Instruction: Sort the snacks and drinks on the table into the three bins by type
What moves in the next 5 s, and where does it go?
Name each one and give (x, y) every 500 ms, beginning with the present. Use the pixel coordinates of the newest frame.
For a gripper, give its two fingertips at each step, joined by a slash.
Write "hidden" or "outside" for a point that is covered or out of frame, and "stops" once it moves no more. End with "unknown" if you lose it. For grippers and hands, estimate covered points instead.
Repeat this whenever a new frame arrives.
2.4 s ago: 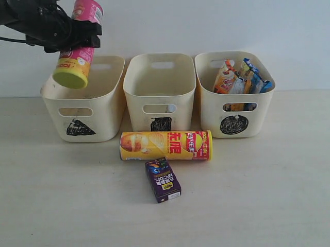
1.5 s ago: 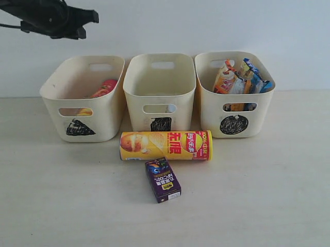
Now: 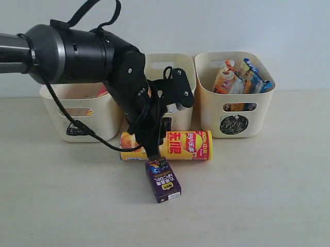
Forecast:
yellow chip can: (166, 146) (166, 146) (169, 149) (171, 153) (179, 128) (179, 85) (89, 26) (84, 38) (94, 57) (81, 93) (81, 93)
purple juice carton: (163, 180) (163, 180) (163, 183) (164, 187) stops
robot's left gripper: (153, 127)/(158, 146) (161, 131)/(169, 161) (176, 134)/(185, 163) (177, 144)/(184, 170) (184, 118)/(194, 143) (182, 75)/(201, 98) (80, 6)/(110, 9) (77, 35)/(102, 36) (88, 55)/(111, 55) (75, 37)/(95, 39) (84, 38)/(85, 38)

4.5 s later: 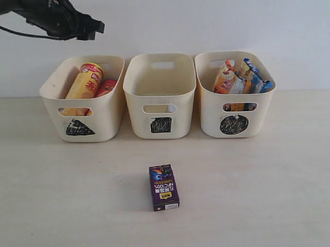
purple juice carton: (164, 187) (164, 187) (164, 187) (164, 187) (164, 187) (164, 187) (164, 187) (166, 187) (166, 145) (171, 30) (163, 69)
robot's left gripper: (75, 37)/(95, 39) (84, 38)/(85, 38) (127, 72)/(130, 71) (136, 129)/(179, 121) (144, 168)/(187, 160) (154, 185)/(194, 177) (149, 187)/(188, 180) (154, 189)/(176, 186) (157, 141)/(179, 140) (159, 10)/(181, 11) (156, 61)/(173, 64)

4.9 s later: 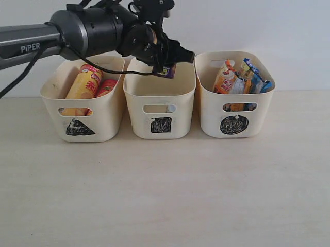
purple juice carton: (166, 63) (153, 93) (148, 106) stops
robot's left gripper: (158, 55)/(176, 58) (150, 64)/(172, 68) (137, 59)/(139, 60) (105, 7)/(108, 6) outside outside outside outside outside outside outside

